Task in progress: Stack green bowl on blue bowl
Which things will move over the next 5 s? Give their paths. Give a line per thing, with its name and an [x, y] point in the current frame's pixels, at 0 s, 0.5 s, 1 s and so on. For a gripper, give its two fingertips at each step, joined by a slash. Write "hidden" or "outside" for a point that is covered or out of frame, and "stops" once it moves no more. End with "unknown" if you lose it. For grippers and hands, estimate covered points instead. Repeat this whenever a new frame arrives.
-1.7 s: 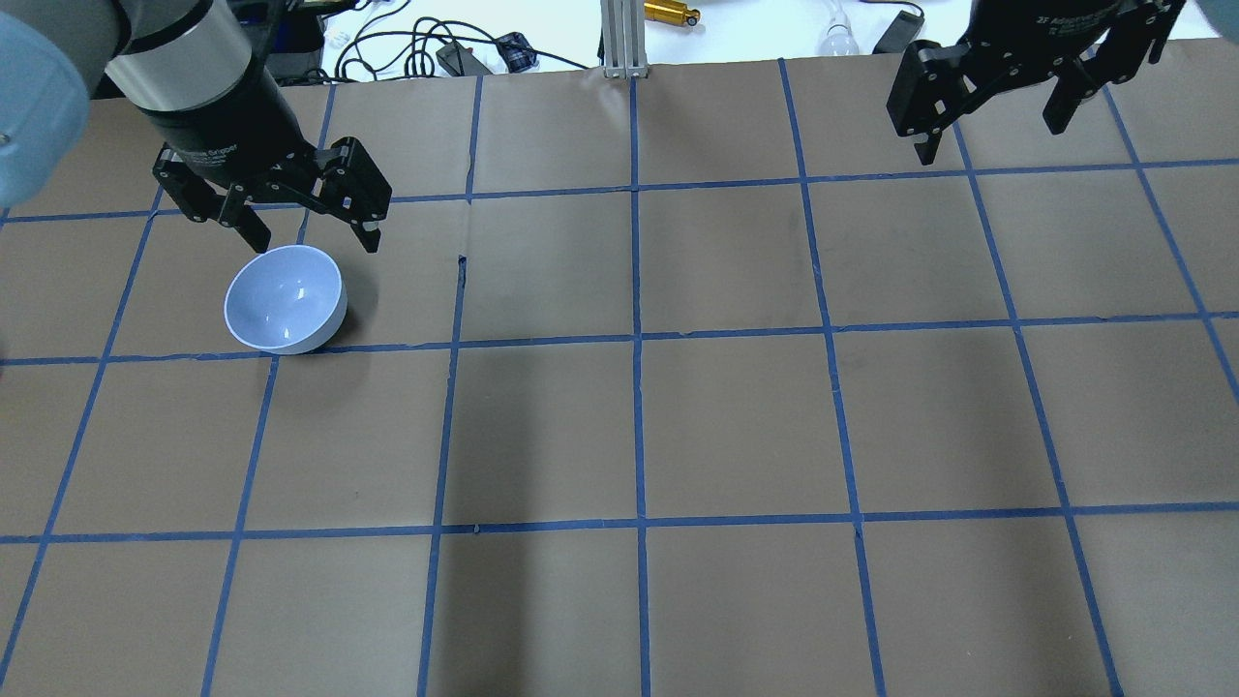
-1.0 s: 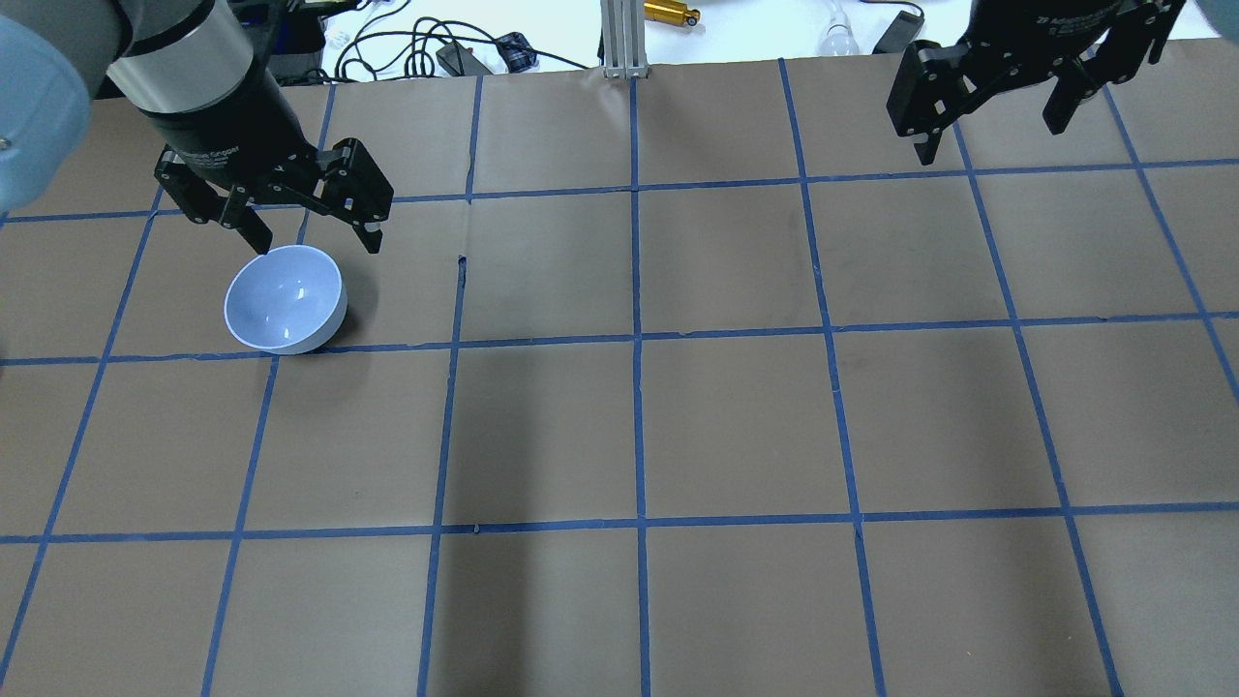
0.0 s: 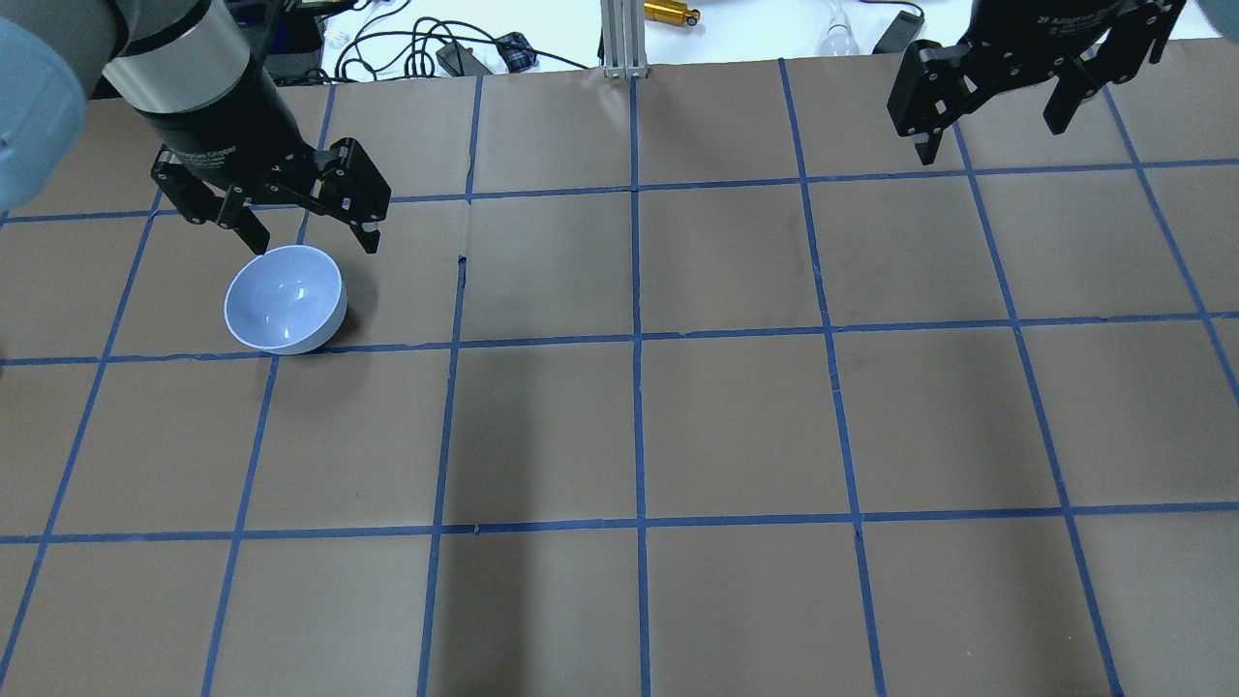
left gripper: [261, 250]/[372, 250] [252, 247]/[362, 247] [243, 245]/[353, 245] [175, 243]/[279, 249] [47, 240]/[140, 260] [0, 259]/[39, 287] outside outside outside outside outside

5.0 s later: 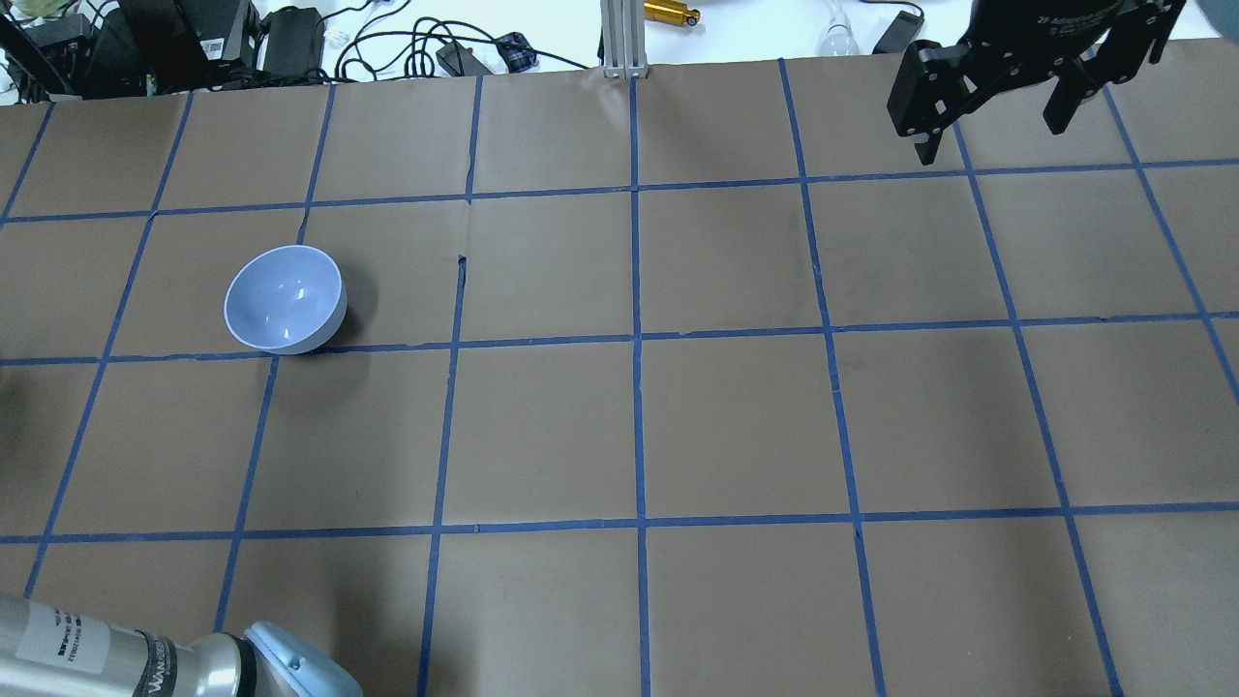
green bowl: hidden hidden hidden hidden hidden hidden hidden hidden [26, 200] [140, 183] [227, 212]
left gripper: outside outside outside outside outside outside outside outside outside [143, 173]/[145, 241] [261, 199]/[242, 267]

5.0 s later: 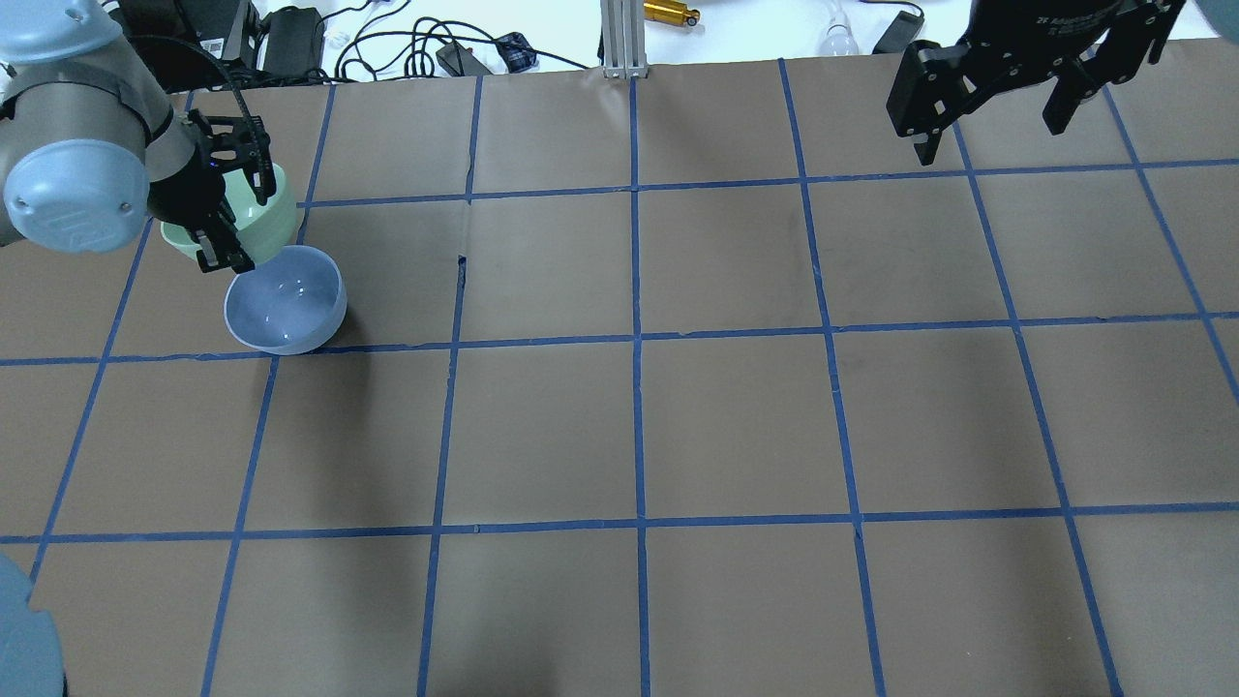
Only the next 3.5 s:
green bowl: [228, 213] [241, 252] [253, 274] [265, 285] [275, 294] stops
left gripper: [263, 199]/[244, 267] [284, 238]/[254, 305] [290, 246]/[265, 314] [286, 233]/[279, 305] [277, 222]/[294, 293] [241, 234]/[326, 266] [260, 248]/[362, 257] [277, 262]/[384, 268]

